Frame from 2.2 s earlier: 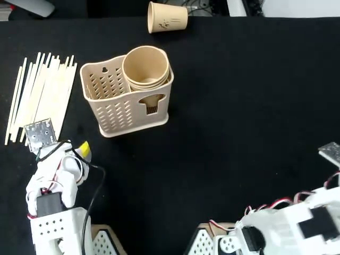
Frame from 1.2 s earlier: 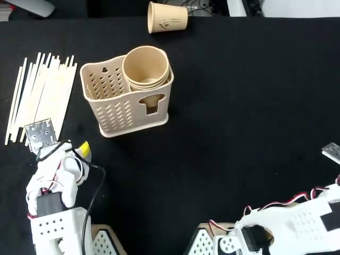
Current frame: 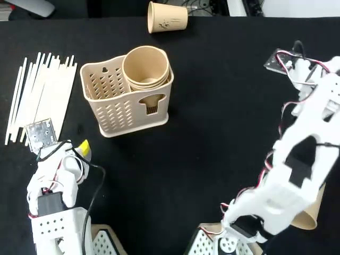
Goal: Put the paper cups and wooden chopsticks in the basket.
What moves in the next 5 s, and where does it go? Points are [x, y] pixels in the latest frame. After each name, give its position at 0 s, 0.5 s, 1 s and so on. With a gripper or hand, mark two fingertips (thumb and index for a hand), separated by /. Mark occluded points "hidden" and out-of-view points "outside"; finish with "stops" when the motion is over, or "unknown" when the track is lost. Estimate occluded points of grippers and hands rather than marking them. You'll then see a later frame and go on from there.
brown paper cup: [307, 205] [306, 202] [303, 194] [301, 186] [261, 136] [221, 85] [183, 70] [154, 63] [158, 62] [150, 61] [145, 62]
right gripper: [318, 99]/[333, 96] [300, 158]/[323, 150] [297, 174]/[317, 166] [293, 190]/[310, 182] [265, 137]/[279, 131] [237, 84]/[247, 80] [199, 62]/[208, 58] [167, 50]/[178, 47] [172, 51]/[183, 48] [166, 52]/[176, 49] [174, 56]/[185, 53]

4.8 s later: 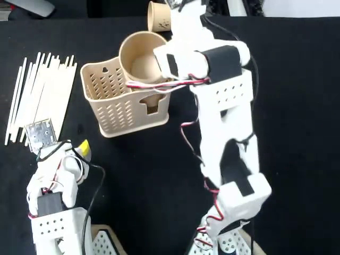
brown paper cup: [145, 61] [146, 64] [146, 68] stops
left gripper: [81, 150]/[88, 148] [79, 152]/[85, 150] [76, 153]/[82, 151] [70, 149]/[76, 147] [58, 134]/[65, 132] [46, 120]/[54, 117] [32, 105]/[51, 102] [25, 106]/[53, 100] [25, 110]/[55, 105] [27, 116]/[59, 112] [28, 124]/[62, 120]
right gripper: [162, 53]/[172, 49] [191, 62]/[204, 58] [220, 71]/[235, 67] [236, 84]/[252, 80] [233, 103]/[248, 100] [230, 122]/[243, 120] [229, 136]/[242, 134] [238, 143]/[249, 141] [233, 159]/[241, 156] [231, 162]/[239, 159] [231, 162]/[239, 159]
human hand: outside outside outside outside outside outside outside outside outside [202, 48]/[196, 34] [167, 44]/[156, 21]

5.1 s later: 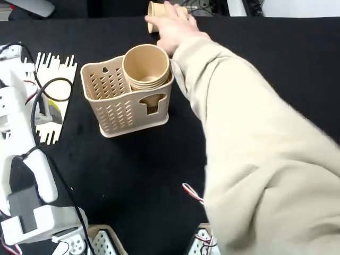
brown paper cup: [167, 18] [167, 18] [162, 18] [203, 90] stops
left gripper: [28, 125]/[62, 121] [35, 131]/[69, 128] [25, 109]/[57, 105] [33, 107]/[65, 104] [28, 112]/[59, 109] [24, 117]/[53, 113] [26, 127]/[51, 123] [39, 143]/[57, 140] [52, 160]/[64, 157] [64, 165]/[73, 163] [76, 167]/[83, 165]
right gripper: [231, 162]/[239, 159] [231, 162]/[239, 159] [231, 162]/[239, 159] [231, 162]/[239, 159] [231, 162]/[239, 159] [231, 162]/[239, 159] [229, 161]/[240, 156] [226, 157]/[241, 148] [222, 153]/[243, 140] [217, 132]/[239, 118] [211, 107]/[235, 92]
human hand: [158, 44]/[146, 18] [158, 46]/[143, 19] [161, 39]/[161, 19] [198, 96]/[203, 81] outside outside outside outside outside outside outside

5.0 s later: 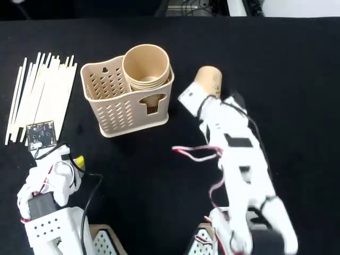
brown paper cup: [203, 91] [205, 90] [206, 88] [208, 87] [186, 81] [164, 76] [160, 74] [154, 65] [150, 62] [148, 63] [142, 58]
right gripper: [211, 107]/[235, 92] [215, 97]/[234, 86] [219, 87]/[234, 80] [223, 76]/[233, 73] [201, 69]/[211, 66] [180, 62]/[190, 58] [173, 60]/[183, 56] [165, 48]/[176, 44] [160, 44]/[171, 41] [159, 45]/[172, 42] [164, 31]/[187, 29]

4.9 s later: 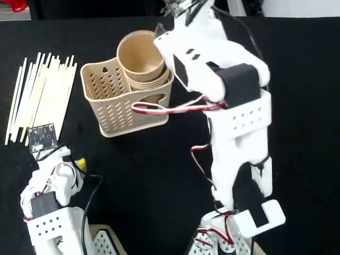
brown paper cup: [141, 57] [143, 60] [144, 63] [146, 66] stops
wooden chopstick: [65, 104] [65, 104] [65, 104] [65, 104] [65, 104] [65, 104] [65, 104] [69, 104] [64, 104] [60, 98] [55, 93]
wooden chopstick: [61, 105] [61, 105] [61, 105] [61, 105] [61, 105] [61, 105] [61, 105] [62, 105] [61, 105] [56, 101] [52, 98]
left gripper: [78, 169]/[85, 167] [65, 158]/[75, 155] [52, 147]/[66, 144] [38, 136]/[56, 132] [43, 104]/[66, 102] [57, 90]/[80, 88] [62, 93]/[83, 92] [65, 94]/[78, 94] [63, 95]/[71, 95] [51, 83]/[58, 82] [39, 71]/[45, 69]
right gripper: [159, 24]/[183, 22] [182, 58]/[204, 56] [205, 92]/[225, 90] [228, 126]/[245, 123] [222, 136]/[238, 133] [213, 141]/[229, 137] stops

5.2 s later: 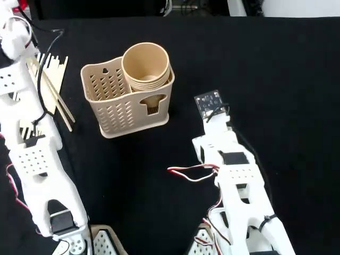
wooden chopstick: [54, 90] [76, 83] [89, 80] stops
wooden chopstick: [50, 96] [56, 81] [59, 75] [60, 75] [61, 75] [62, 73] [72, 72] [80, 71] stops
wooden chopstick: [52, 103] [54, 103] [55, 103] [60, 105] [63, 106] [56, 105] [49, 83] [43, 61] [48, 42] [82, 55] [88, 73]
left gripper: [34, 66]/[40, 64] [36, 35]/[44, 32] [41, 47]/[50, 45] [46, 78]/[61, 76] [52, 95]/[70, 93] [51, 93]/[57, 92] [43, 67]/[52, 65] [35, 42]/[44, 40] [35, 30]/[42, 30] [72, 49]/[83, 47] [50, 47]/[79, 40]

